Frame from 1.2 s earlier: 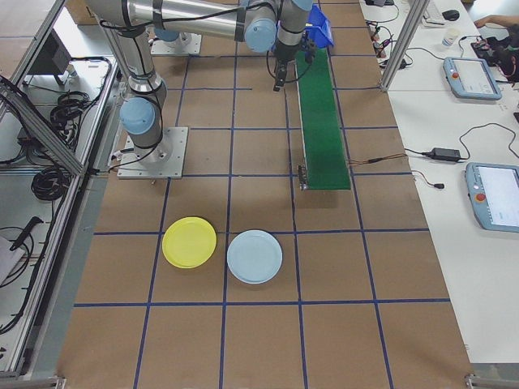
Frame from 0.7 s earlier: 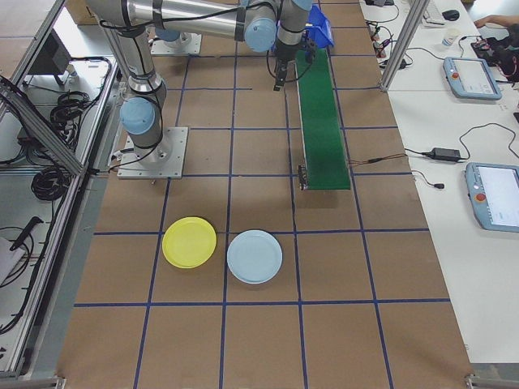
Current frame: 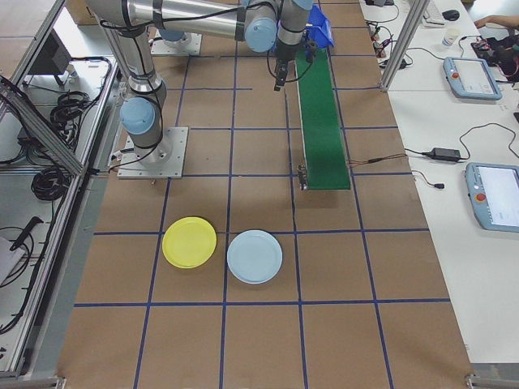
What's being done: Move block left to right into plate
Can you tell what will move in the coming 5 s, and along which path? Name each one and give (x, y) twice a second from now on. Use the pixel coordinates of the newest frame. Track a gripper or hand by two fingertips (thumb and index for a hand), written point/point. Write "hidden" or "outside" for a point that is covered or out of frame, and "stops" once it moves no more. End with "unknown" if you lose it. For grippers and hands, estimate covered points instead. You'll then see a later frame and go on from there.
left gripper: (277, 90)/(281, 81) (279, 85)/(282, 77) (282, 81)/(284, 73) (285, 76)/(285, 68) (285, 78)/(285, 70) (284, 79)/(284, 71) (282, 81)/(283, 73) (279, 82)/(281, 74) (278, 82)/(281, 74) (278, 83)/(281, 74) (284, 92)/(287, 84)

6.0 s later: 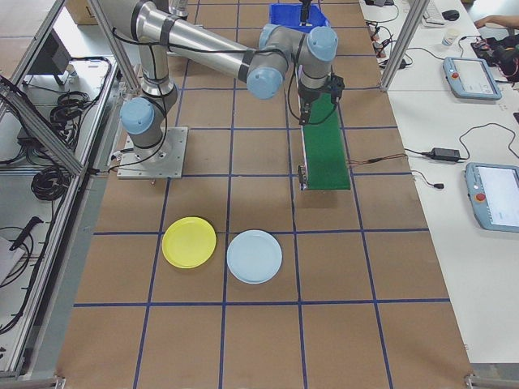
purple block: hidden hidden hidden (309, 84) (311, 90) hidden hidden hidden hidden (312, 121) (313, 127)
yellow block: hidden hidden hidden (309, 23) (312, 18) (314, 33) (315, 47) (316, 58) (317, 62) (317, 66) (318, 72)
left gripper: (303, 124)/(307, 114) (310, 132)/(312, 122) (317, 141)/(317, 130) (323, 146)/(321, 135) (323, 142)/(321, 131) (322, 143)/(321, 131) (322, 144)/(321, 132) (321, 144)/(320, 133) stops

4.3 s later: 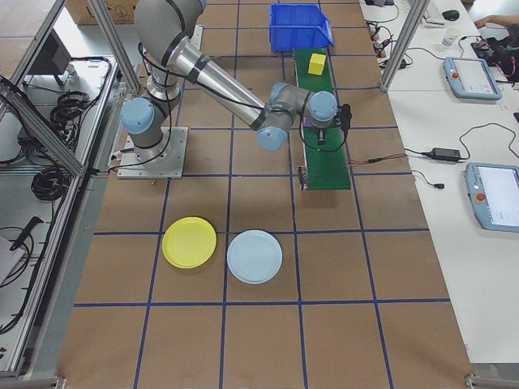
purple block: (312, 118) (313, 124) (314, 130) (314, 134) (315, 137) (316, 140) (303, 174) (281, 209) (254, 245) (244, 255) (242, 253)
yellow block: (317, 64) (318, 70) (318, 75) (319, 80) (320, 86) (321, 89) (322, 96) (322, 102) (323, 108) (324, 113) (325, 118)
left gripper: (321, 144)/(320, 133) (319, 146)/(319, 134) (317, 148)/(318, 136) (316, 150)/(318, 137) (315, 152)/(317, 139) (316, 149)/(319, 138) (303, 184)/(305, 172) (279, 220)/(282, 206) (248, 256)/(255, 241) (262, 247)/(268, 232) (293, 215)/(298, 201)
human hand: (478, 27)/(474, 23) (478, 27)/(474, 23) (478, 27)/(474, 23) (478, 27)/(474, 23) (478, 27)/(474, 23) (478, 27)/(474, 23) (478, 27)/(474, 23) (482, 22)/(478, 19) (488, 15)/(485, 11) outside outside

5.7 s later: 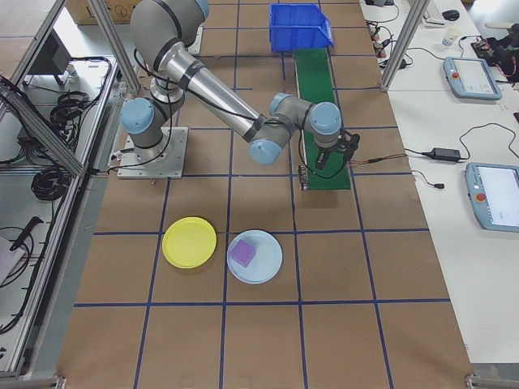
yellow block: hidden (328, 138) (328, 142) (329, 148) (309, 159) (288, 170) (241, 194) (196, 217) (185, 228) (181, 232) (181, 232)
left gripper: (319, 168)/(324, 156) (323, 161)/(329, 149) (325, 159)/(331, 146) (326, 158)/(331, 146) (305, 169)/(311, 156) (284, 180)/(290, 167) (236, 204)/(244, 191) (190, 227)/(200, 215) (176, 240)/(189, 226) (205, 219)/(217, 205) (255, 182)/(264, 169)

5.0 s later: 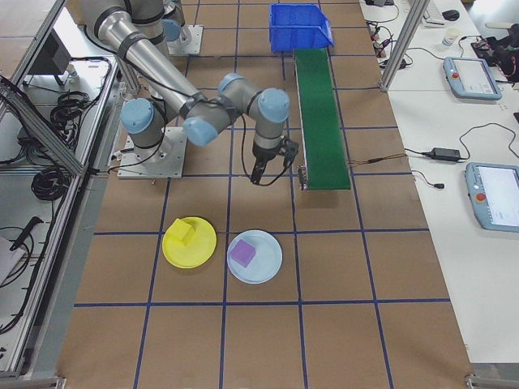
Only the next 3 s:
left gripper: (255, 182)/(264, 169) (253, 141)/(260, 130) (252, 99)/(257, 91) (252, 68)/(254, 60) (255, 69)/(256, 61) (257, 70)/(259, 62) (259, 71)/(260, 63)

